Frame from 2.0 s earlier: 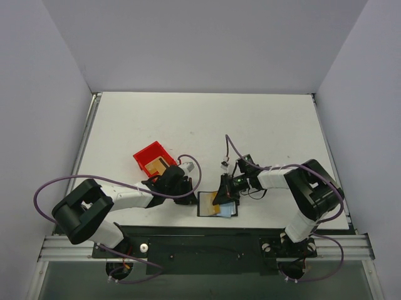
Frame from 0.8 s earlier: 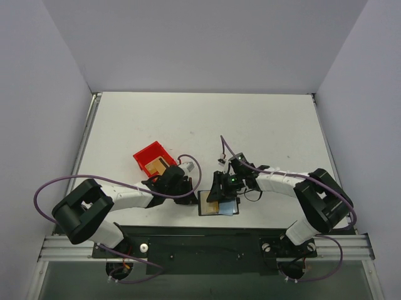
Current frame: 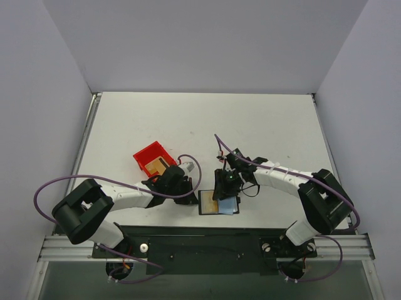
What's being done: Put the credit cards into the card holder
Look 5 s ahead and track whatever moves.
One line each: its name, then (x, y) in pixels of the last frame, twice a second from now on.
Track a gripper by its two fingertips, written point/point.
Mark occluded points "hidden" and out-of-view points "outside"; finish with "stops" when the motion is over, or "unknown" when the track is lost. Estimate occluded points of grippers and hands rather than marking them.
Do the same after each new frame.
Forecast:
black card holder: (219, 202) (219, 202) (218, 202) (218, 202) (219, 202) (220, 202) (220, 201) (219, 197) (217, 193) (214, 194) (213, 195)
gold credit card: (210, 202) (209, 202) (209, 202) (208, 202) (209, 202) (210, 202) (210, 201) (213, 198) (216, 194) hidden hidden
robot's right gripper: (214, 199)/(218, 199) (211, 200)/(215, 200) (208, 200)/(211, 201) (214, 195)/(219, 195) (237, 194)/(244, 195) (238, 199)/(243, 200) (240, 198)/(240, 198) (238, 188)/(238, 188) (227, 181)/(227, 181) (212, 189)/(212, 189) (204, 192)/(204, 192)

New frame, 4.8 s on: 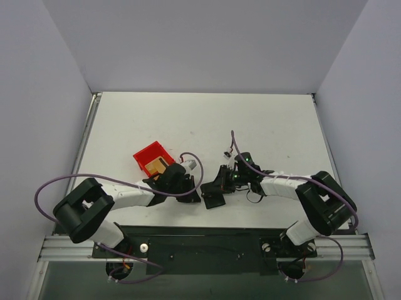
black card holder: (213, 195) (213, 195) (214, 195) (214, 195) (214, 195) (214, 195) (214, 195) (216, 193) (230, 173) (243, 191) (231, 196)
robot's left gripper: (200, 200)/(200, 200) (187, 195)/(187, 195) (187, 190)/(187, 190) (209, 188)/(209, 188) (203, 195)/(203, 195) (201, 198)/(201, 198) (202, 198)/(202, 198) (203, 198)/(203, 198) (197, 189)/(197, 189) (189, 186)/(189, 186) (188, 186)/(188, 186)
robot's right gripper: (207, 191)/(207, 191) (200, 193)/(203, 194) (201, 186)/(205, 186) (223, 183)/(227, 184) (221, 189)/(226, 190) (219, 191)/(224, 192) (214, 191)/(217, 192) (213, 193)/(214, 193) (229, 169)/(230, 169) (242, 187)/(243, 186) (225, 194)/(230, 191)

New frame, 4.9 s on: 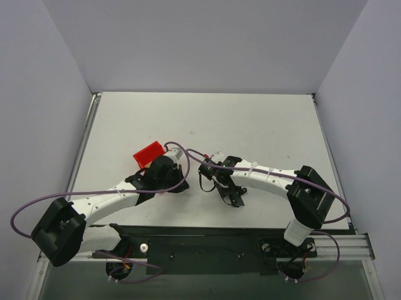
robot's left gripper: (188, 186)/(188, 186) (188, 187)/(188, 187) (208, 183)/(208, 183) (216, 181)/(216, 181) (222, 193)/(222, 193) (224, 194)/(224, 194) stops
robot's right gripper: (228, 193)/(233, 191) (219, 182)/(228, 180) (253, 184)/(253, 184) (250, 183)/(250, 183) (243, 188)/(243, 188) (239, 189)/(239, 189) (237, 191)/(237, 191) (233, 192)/(234, 192) stops

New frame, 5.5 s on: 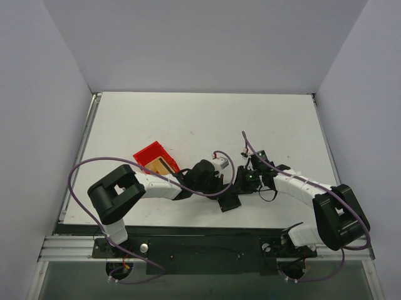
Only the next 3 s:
robot's left gripper: (226, 196)/(226, 196) (226, 197)/(226, 197) (226, 197)/(226, 197) (226, 197)/(226, 197) (224, 192)/(224, 192) (185, 165)/(200, 167) (154, 169)/(174, 168)
robot's right gripper: (230, 193)/(231, 193) (230, 193)/(230, 193) (229, 193)/(229, 193) (228, 194)/(228, 194) (231, 184)/(233, 184) (239, 177)/(256, 179) (242, 177)/(262, 179)

